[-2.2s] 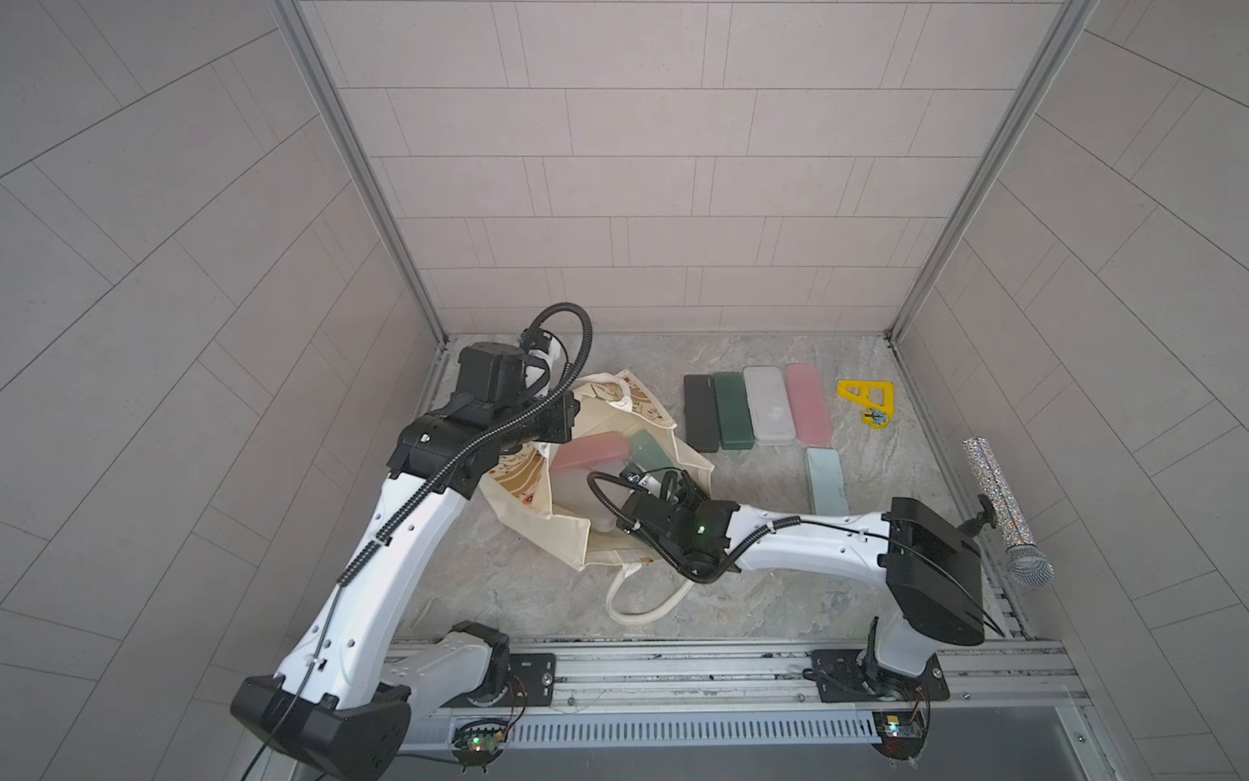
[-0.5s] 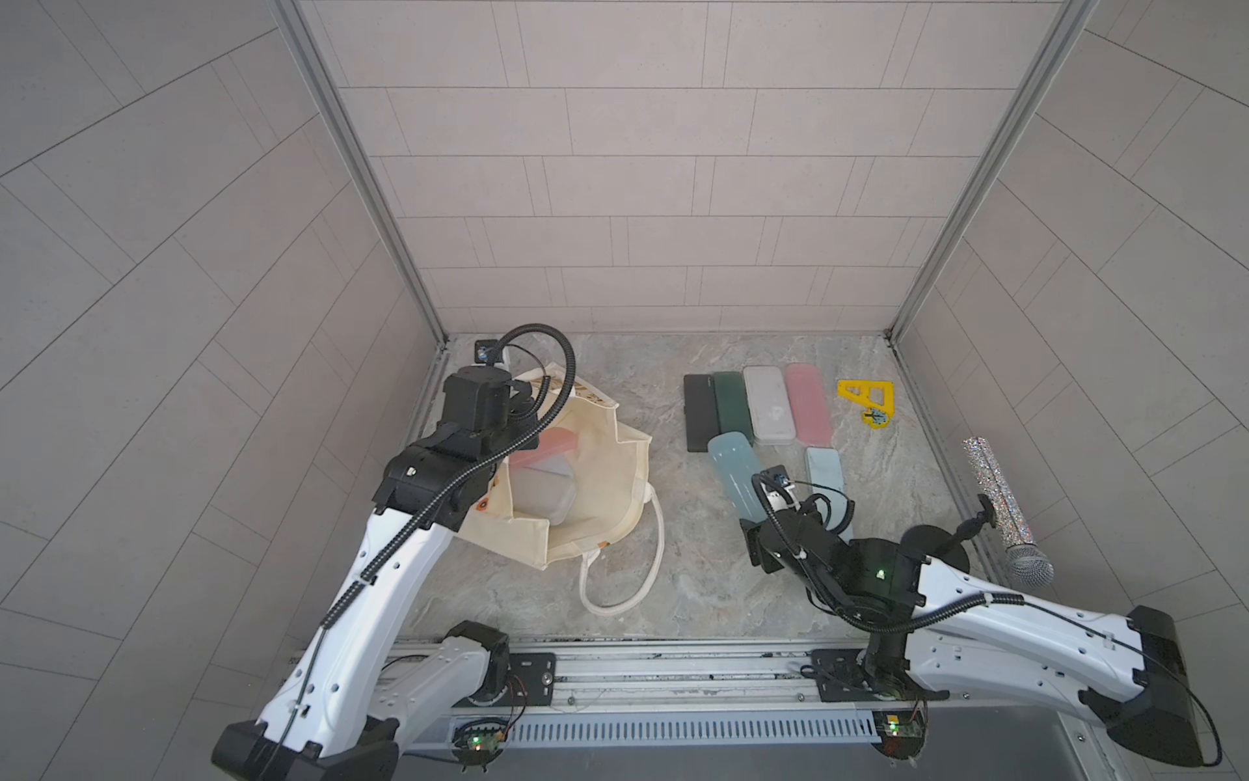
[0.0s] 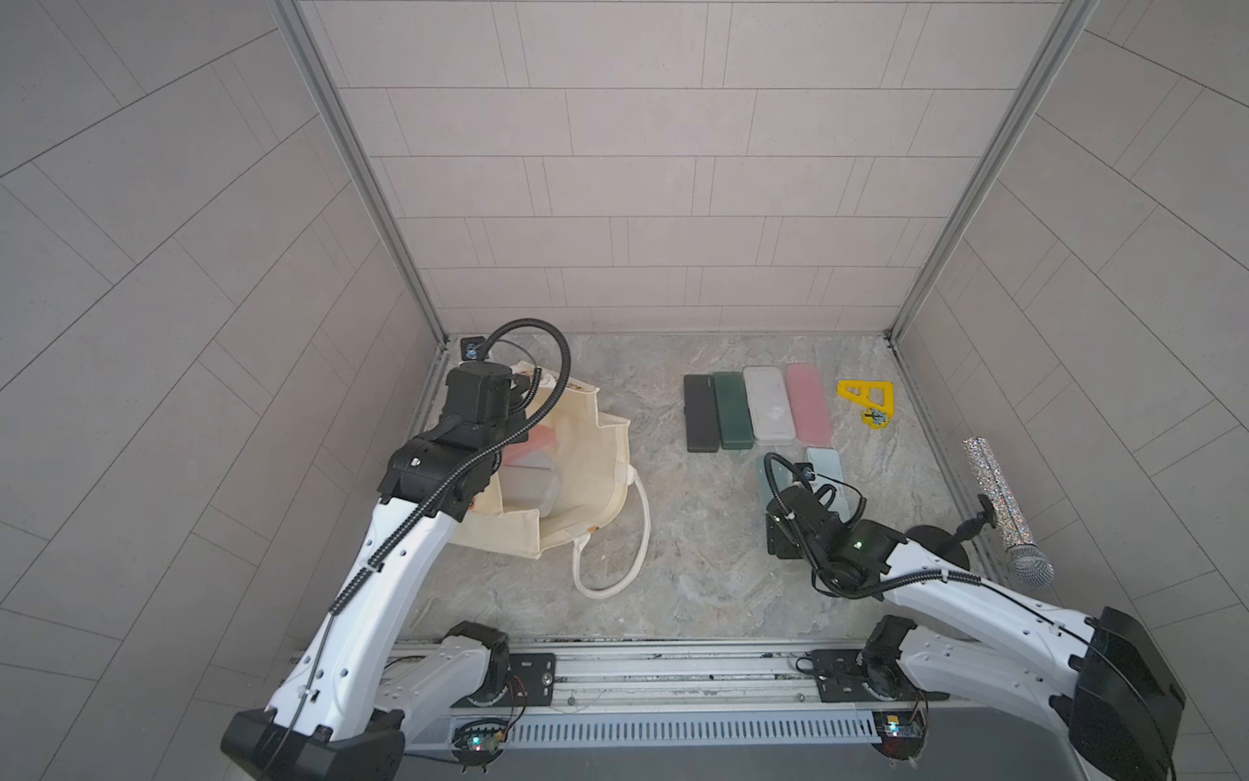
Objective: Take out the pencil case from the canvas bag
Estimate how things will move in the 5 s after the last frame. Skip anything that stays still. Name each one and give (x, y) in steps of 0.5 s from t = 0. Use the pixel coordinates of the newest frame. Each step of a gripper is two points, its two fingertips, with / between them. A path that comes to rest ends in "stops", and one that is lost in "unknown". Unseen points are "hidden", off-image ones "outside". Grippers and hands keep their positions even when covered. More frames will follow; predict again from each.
cream canvas bag: (543, 467) (535, 465) (535, 465) (539, 464) (545, 463) (548, 465) (566, 464) (594, 464) stops
frosted white pencil case: (527, 488) (519, 482) (520, 480) (523, 480) (528, 480) (534, 480) (555, 480) (584, 481) stops
translucent grey-blue pencil case: (525, 465) (517, 460) (518, 459) (521, 458) (525, 457) (529, 457) (552, 458) (588, 460) stops
coral pink pencil case: (521, 443) (513, 439) (514, 439) (516, 439) (520, 437) (523, 437) (548, 434) (589, 433) stops
left gripper: (502, 398)/(509, 396) (503, 394)/(511, 392) (507, 394)/(515, 392) (509, 394)/(517, 392) (514, 394)/(522, 392) (517, 394)/(525, 392) (539, 397)/(547, 395) (571, 403)/(579, 401) stops
right gripper: (788, 494)/(779, 515) (790, 488)/(778, 509) (789, 486)/(777, 508) (785, 487)/(771, 509) (771, 487)/(752, 509) (772, 479)/(754, 502) (753, 480)/(737, 510) (687, 498)/(676, 535) (617, 505)/(616, 539) (589, 488)/(585, 528) (580, 473)/(572, 515)

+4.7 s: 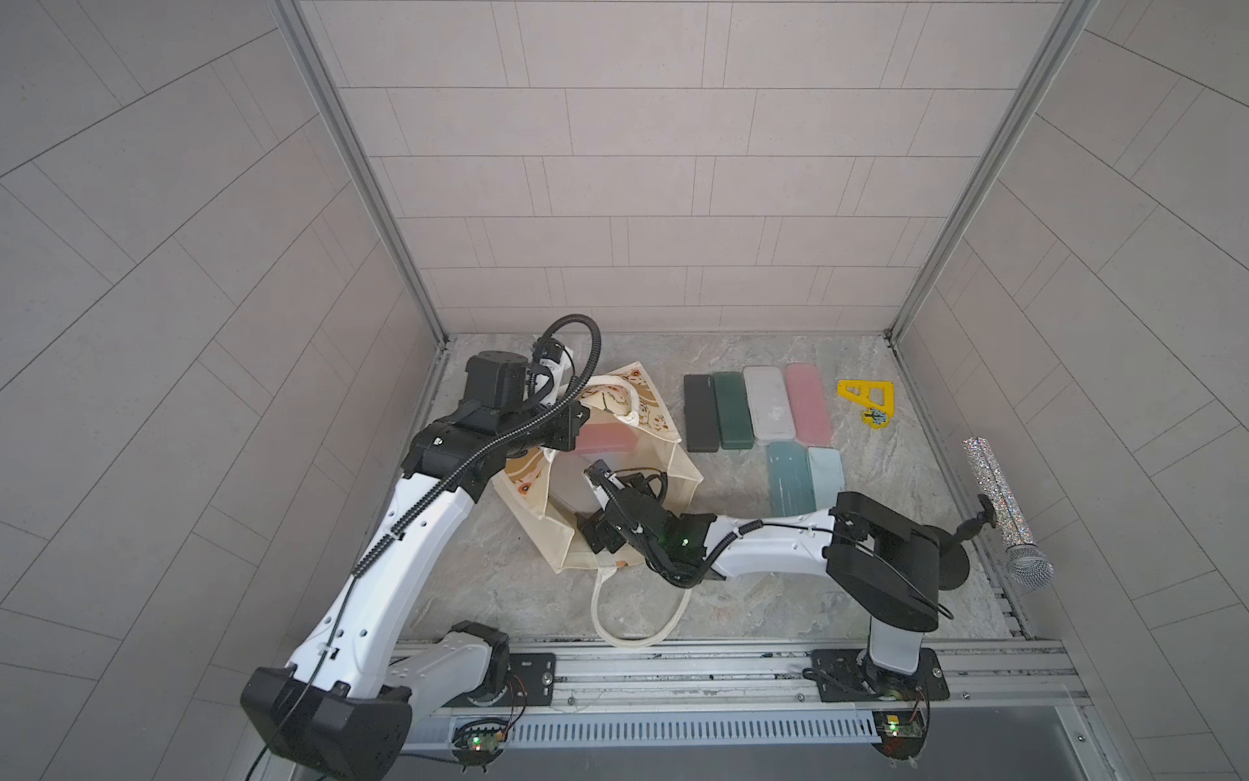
right gripper: (587, 478)/(580, 521) (576, 471)/(568, 512) (583, 467)/(572, 509) (585, 464)/(574, 508) (581, 471)/(580, 514) (577, 484)/(591, 525) (580, 481)/(596, 521) (578, 479)/(594, 516) (591, 480)/(604, 515) (603, 480)/(616, 514) (609, 477)/(623, 510)

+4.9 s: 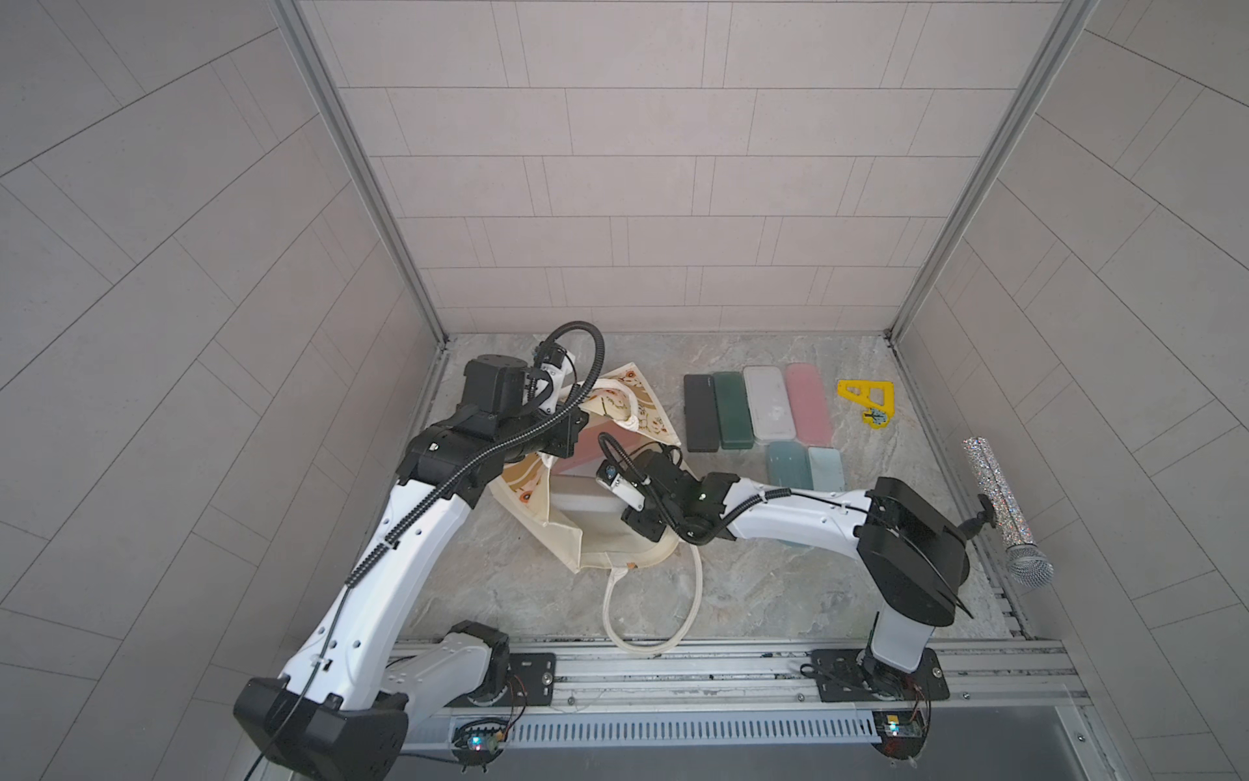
cream canvas bag: (591, 473) (591, 474) (591, 476) (591, 475) (591, 473) (590, 473) (578, 465) (554, 457) (543, 454) stops
frosted white pencil case: (595, 496) (595, 487) (595, 488) (593, 490) (588, 492) (587, 481) (609, 468) (665, 470) (721, 481) (731, 484) (728, 490)
translucent grey-blue pencil case: hidden hidden hidden hidden hidden (578, 484) (570, 475) (541, 465) (530, 460) stops
coral pink pencil case: (597, 449) (599, 449) (596, 451) (595, 451) (593, 449) (593, 447) (582, 440) (545, 432) (529, 428) stops
left gripper: (570, 412)/(578, 410) (570, 412)/(578, 410) (570, 412)/(578, 410) (568, 412)/(576, 410) (566, 412)/(574, 410) (566, 412)/(574, 410) (551, 403)/(559, 401) (525, 388)/(533, 386) (512, 384)/(520, 382) stops
right gripper: (609, 478)/(623, 512) (611, 475)/(623, 506) (618, 469)/(628, 500) (611, 474)/(621, 511) (598, 474)/(610, 508) (597, 473)/(609, 504) (628, 469)/(636, 502) (689, 478)/(687, 511) (732, 486)/(721, 504) stops

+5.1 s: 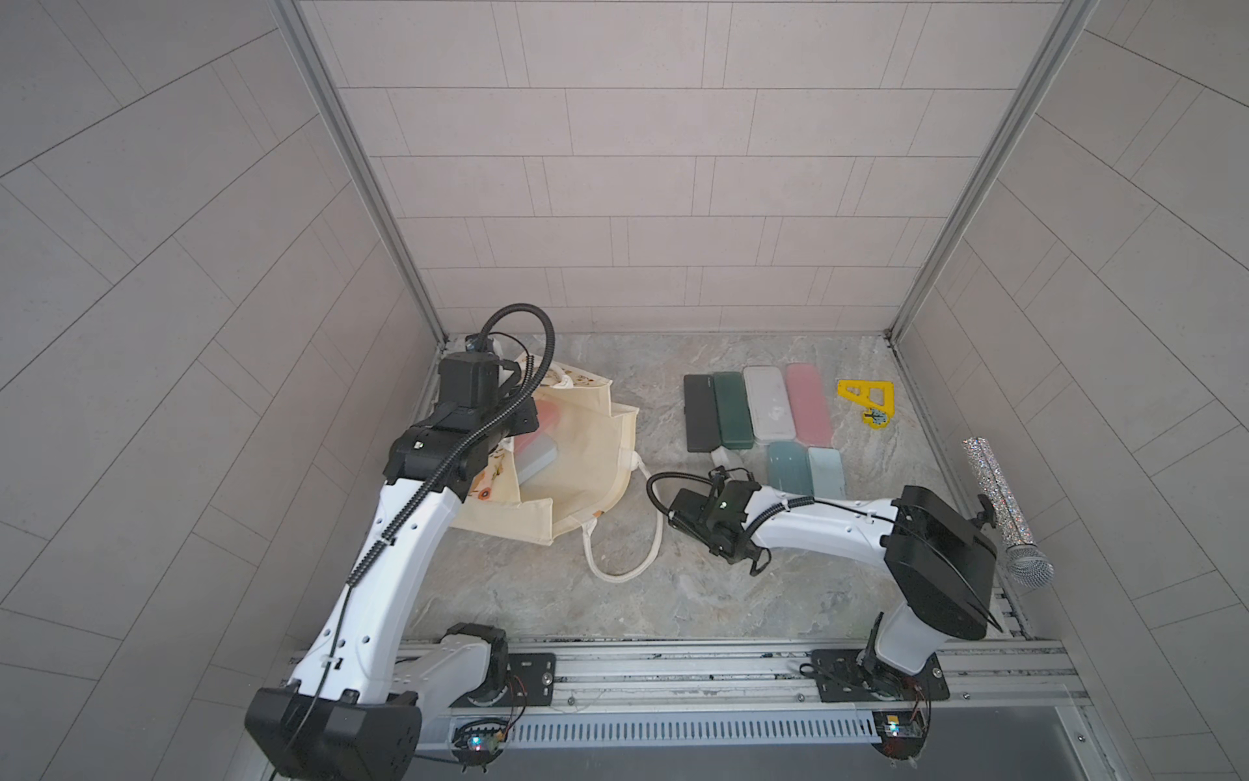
cream canvas bag: (543, 457) (543, 457) (546, 460) (550, 462) (555, 464) (558, 465) (560, 465) (560, 465) (570, 469) (601, 480) (603, 490)
translucent grey-blue pencil case: (529, 463) (529, 463) (530, 464) (534, 466) (539, 469) (543, 471) (544, 471) (544, 471) (554, 472) (582, 477) (587, 484)
coral pink pencil case: (529, 430) (529, 430) (532, 431) (538, 433) (544, 436) (548, 437) (550, 437) (550, 437) (560, 440) (589, 448) (601, 453)
left gripper: (505, 387)/(513, 385) (505, 387)/(513, 385) (509, 390)/(516, 388) (511, 392)/(519, 390) (514, 395)/(521, 393) (515, 396)/(523, 394) (517, 396)/(525, 394) (517, 396)/(525, 394) (531, 402)/(539, 400) (573, 418)/(581, 416) (575, 426)/(583, 424)
right gripper: (734, 492)/(714, 500) (728, 494)/(708, 506) (740, 488)/(721, 513) (744, 487)/(724, 517) (744, 489)/(724, 518) (746, 490)/(726, 519) (753, 486)/(734, 512) (749, 480)/(728, 504) (751, 478)/(725, 501) (748, 483)/(716, 510) (658, 515)/(649, 556)

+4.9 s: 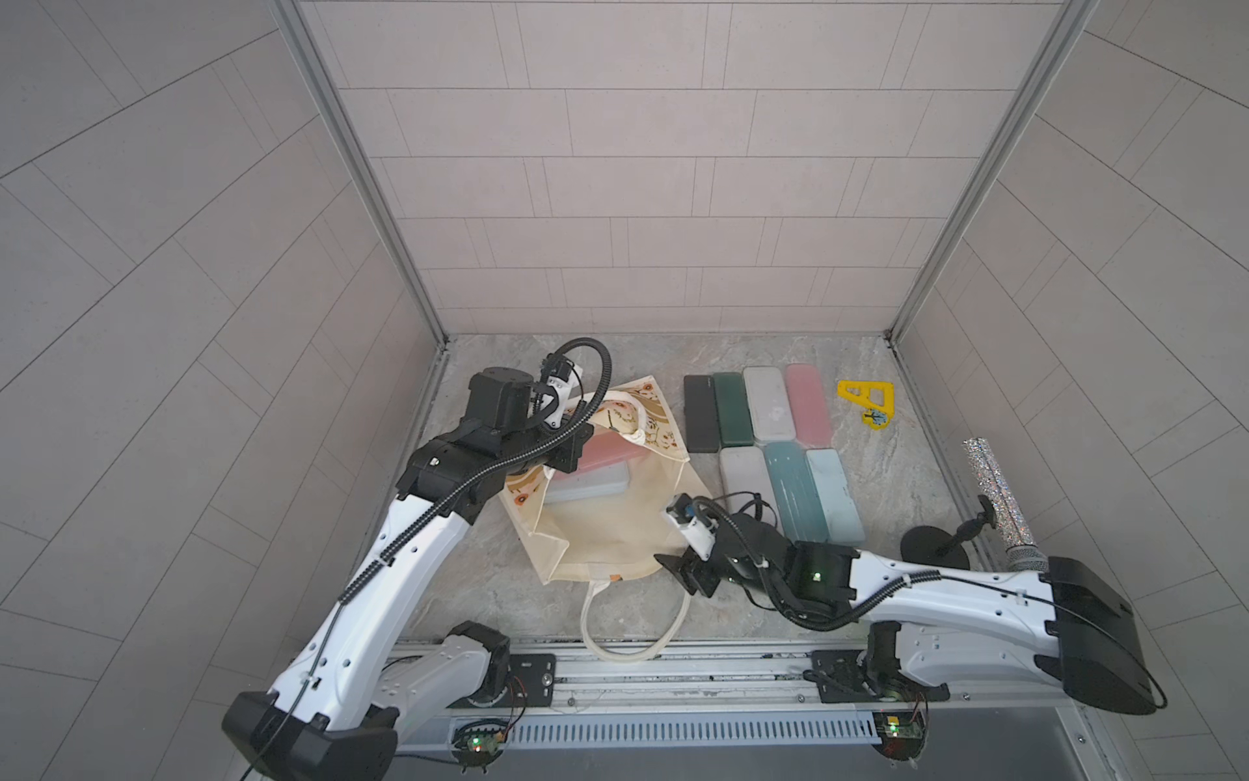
cream canvas bag: (603, 490) (601, 492) (597, 496) (595, 498) (595, 494) (595, 494) (595, 494) (595, 496) (595, 496) (594, 489) (556, 480)
translucent grey-blue pencil case: (587, 484) (586, 486) (584, 490) (582, 494) (582, 494) (582, 494) (584, 495) (590, 499) (598, 500) (613, 508) (667, 479)
coral pink pencil case: (601, 453) (601, 457) (597, 463) (595, 463) (593, 459) (593, 459) (595, 460) (600, 462) (600, 464) (591, 468) (537, 466)
left gripper: (576, 426)/(584, 424) (572, 428)/(580, 426) (570, 430)/(578, 428) (568, 432)/(576, 430) (570, 432)/(578, 430) (570, 433)/(578, 431) (569, 433)/(577, 431) (566, 432)/(574, 430) (564, 432)/(572, 430) (557, 423)/(565, 421) (525, 414)/(533, 412)
right gripper: (669, 514)/(656, 556) (584, 521)/(601, 555) (568, 519)/(611, 498) (562, 510)/(599, 482) (564, 498)/(595, 471) (564, 498)/(595, 471) (572, 502)/(601, 476) (591, 512)/(614, 491) (617, 515)/(632, 496) (641, 526)/(656, 508) (688, 496)/(688, 510)

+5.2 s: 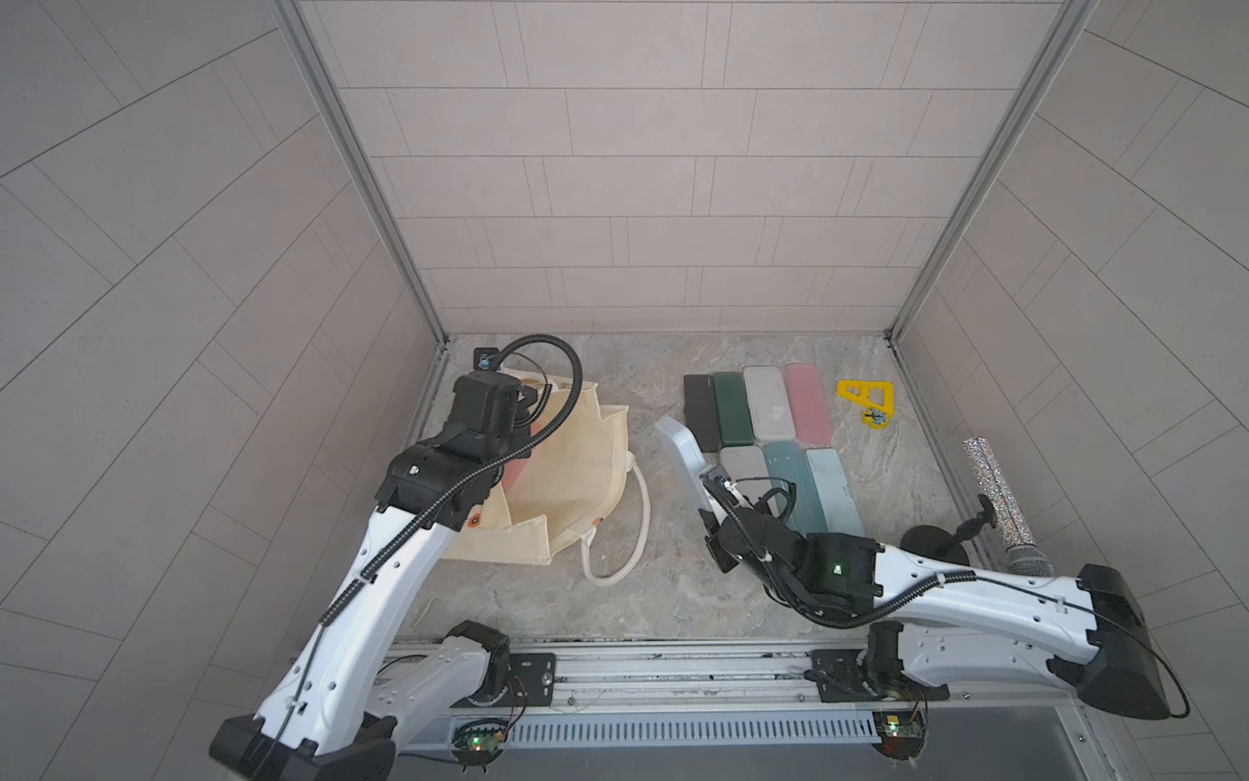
cream canvas bag: (539, 476) (540, 481) (543, 484) (543, 484) (540, 485) (535, 486) (526, 493) (493, 491) stops
translucent grey-blue pencil case: (691, 465) (702, 474) (701, 496) (701, 496) (689, 503) (677, 515) (678, 522) (681, 526) (685, 519) (692, 508) (699, 500)
left gripper: (511, 410)/(519, 408) (503, 416)/(511, 414) (503, 420)/(511, 418) (503, 420)/(511, 418) (501, 421)/(508, 419) (496, 422)/(503, 420) (483, 431)/(491, 429) (455, 437)/(463, 435) stops
right gripper: (708, 482)/(701, 510) (712, 484)/(698, 501) (708, 490)/(693, 502) (708, 488)/(693, 500) (697, 492)/(680, 507) (683, 502)/(665, 519) (686, 505)/(681, 540) (659, 515)/(658, 549) (668, 506)/(662, 534) (681, 497)/(671, 520) (691, 494)/(679, 515)

